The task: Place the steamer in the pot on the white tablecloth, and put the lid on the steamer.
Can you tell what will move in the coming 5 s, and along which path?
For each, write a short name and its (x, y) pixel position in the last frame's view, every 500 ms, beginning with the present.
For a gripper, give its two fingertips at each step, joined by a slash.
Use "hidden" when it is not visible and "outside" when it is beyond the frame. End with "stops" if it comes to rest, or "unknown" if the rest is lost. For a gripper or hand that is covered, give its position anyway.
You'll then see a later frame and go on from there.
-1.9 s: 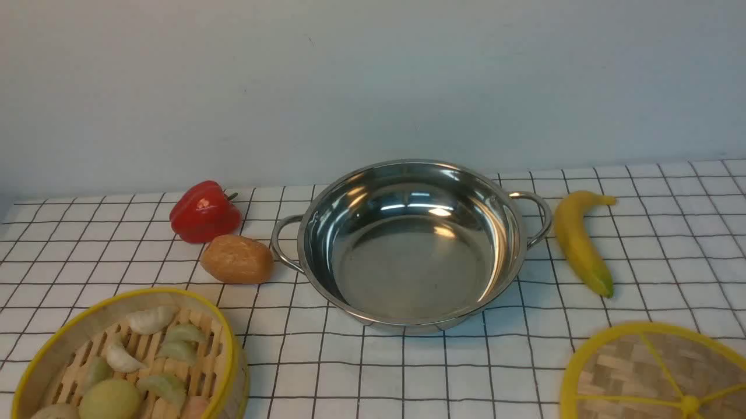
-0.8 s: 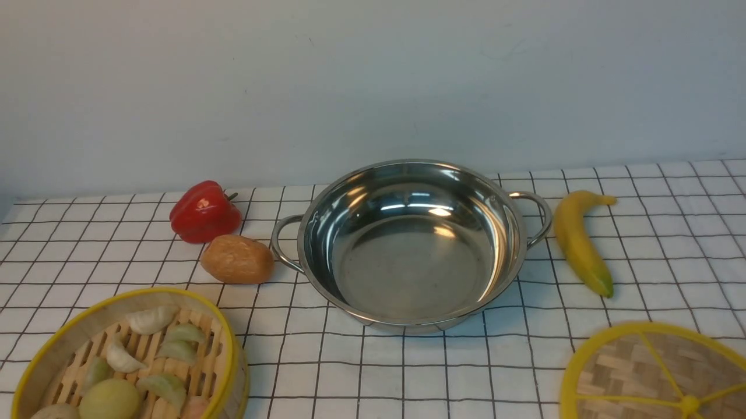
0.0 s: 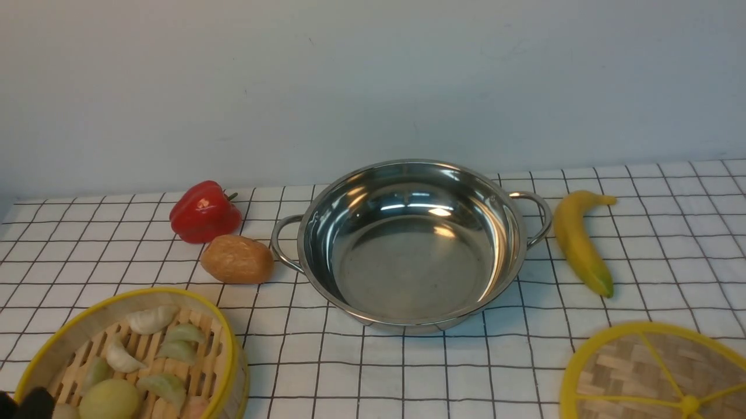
robot's left gripper: (18, 408)/(52, 406) outside outside/(5, 345) (182, 225)/(198, 233) (261, 219)/(272, 220) (275, 161)/(282, 157) (287, 246)/(293, 243) outside outside outside/(25, 19) (85, 309)/(107, 319)

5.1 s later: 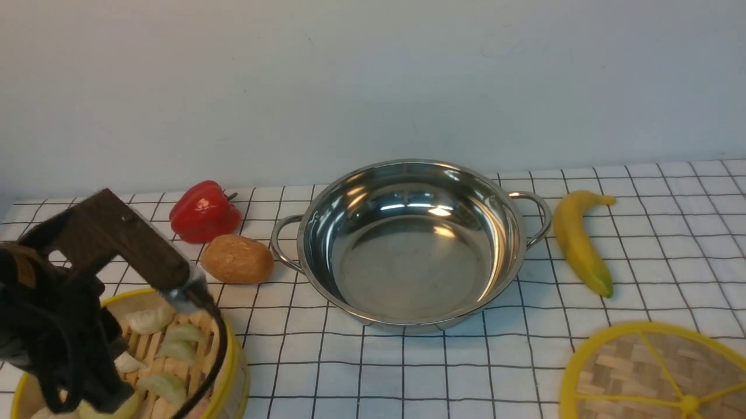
bamboo steamer with dumplings: (131, 379) (131, 379) (131, 379) (131, 379) (131, 379) (131, 379) (131, 377) (126, 368) (134, 297) (249, 203) (371, 184)
robot's left gripper: (99, 332)/(111, 343) (73, 269)/(73, 269) (192, 345)/(207, 352) (235, 368)/(265, 370) (213, 345)/(242, 344) (221, 353)/(249, 351) (234, 356)/(244, 355) (224, 357)/(230, 357) (183, 284)/(193, 284) (325, 193)/(333, 197) (411, 202)/(416, 210)

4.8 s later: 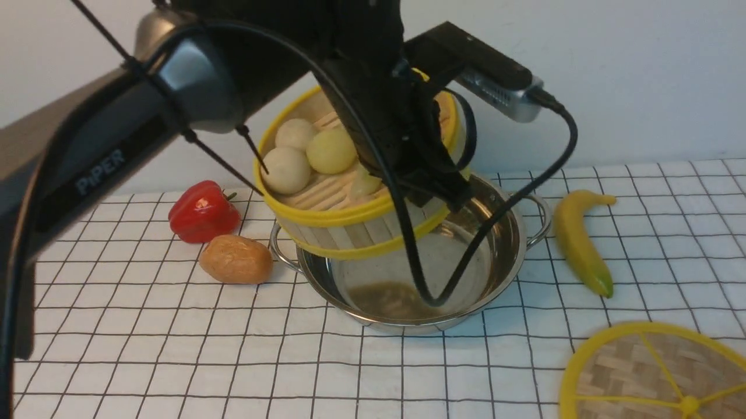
bamboo steamer with dumplings: (361, 168) (385, 208) (408, 248) stops
robot's left gripper: (413, 185)/(419, 190) (422, 230)/(426, 238) (430, 283)/(433, 290) (430, 253)/(450, 291) (397, 133)/(438, 174) (385, 68)/(408, 90) (74, 115)/(100, 118) (47, 400)/(78, 406) outside outside outside

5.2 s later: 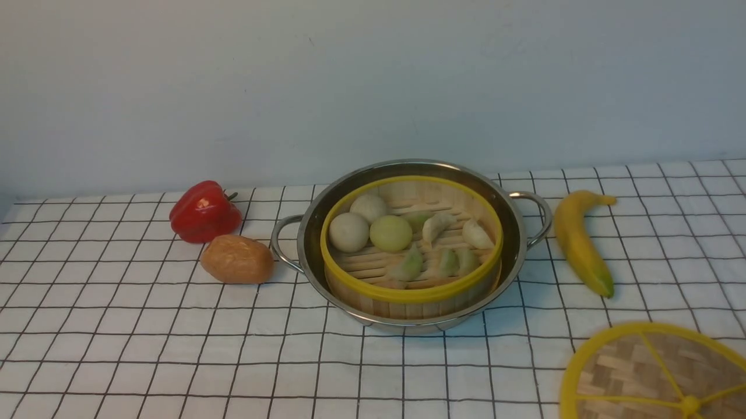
yellow-rimmed woven lid: (681, 404) (681, 404) (681, 404) (681, 404) (681, 404) (684, 402) (668, 366) (524, 235) (475, 196) (449, 180) (423, 165)
robot's right gripper: outside outside outside (721, 393)/outside (683, 393)/(714, 379) (682, 415)/(710, 403) (708, 334)/(724, 328) (544, 207)/(555, 201) (440, 172)/(448, 164) (415, 186)/(424, 178) (429, 143)/(440, 135)

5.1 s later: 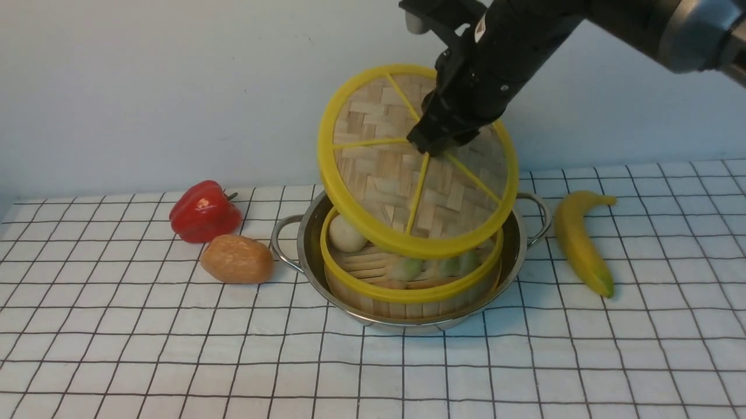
bamboo steamer with dumplings: (411, 248) (411, 248) (411, 248) (411, 248) (411, 248) (410, 247) (407, 244) (403, 241) (417, 229) stops
yellow-rimmed woven lid: (417, 162) (413, 186) (408, 210) (415, 220) (415, 225) (411, 223) (407, 224) (402, 225) (416, 214) stops
steel two-handled pot: (411, 244) (411, 244) (411, 244) (411, 244) (411, 244) (410, 243) (407, 240) (404, 236) (418, 226) stops
robot's right gripper: (432, 147)/(443, 140) (429, 221)/(438, 213) (416, 190)/(425, 182) (419, 207)/(428, 199) (420, 207)/(428, 199) (413, 203)/(421, 194) (404, 209)/(411, 200) (401, 200)/(407, 191) (418, 189)/(428, 175) (422, 184)/(428, 176) (419, 168)/(425, 160)

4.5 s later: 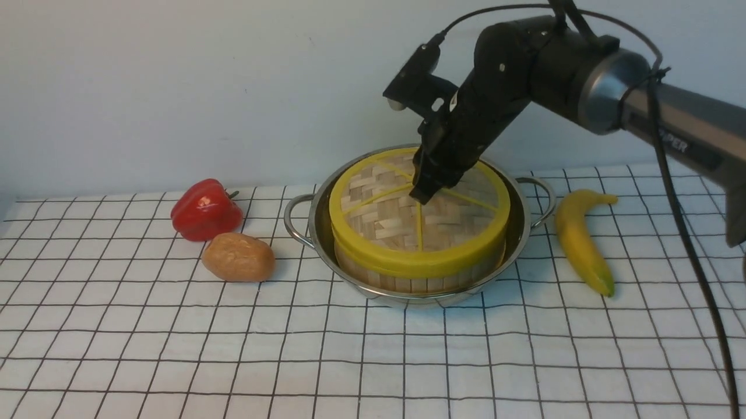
robot's right gripper: (422, 184)/(428, 176) (419, 168)/(425, 160) (421, 182)/(427, 174) (421, 182)/(427, 174) (409, 189)/(435, 157) (421, 175)/(442, 147) (420, 171)/(438, 147) (449, 64)/(473, 41) outside outside outside

